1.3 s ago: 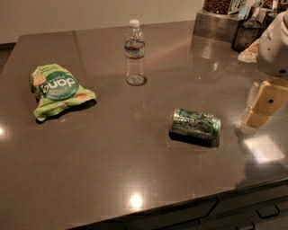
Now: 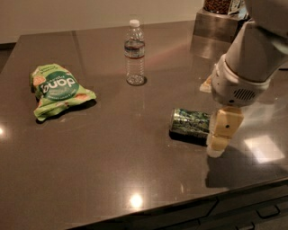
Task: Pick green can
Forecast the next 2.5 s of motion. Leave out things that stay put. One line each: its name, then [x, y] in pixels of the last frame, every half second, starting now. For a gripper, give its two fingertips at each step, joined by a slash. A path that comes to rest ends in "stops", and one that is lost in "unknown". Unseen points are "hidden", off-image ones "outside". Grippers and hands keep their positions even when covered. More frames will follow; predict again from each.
green can: [195, 124] [195, 124] [195, 124] [196, 124] [194, 113] [191, 102]
robot gripper: [214, 154]/[201, 89] [204, 157]/[192, 99] [198, 155]/[187, 105] [194, 143]/[188, 110] [190, 128]/[185, 101] [187, 118]/[182, 90]

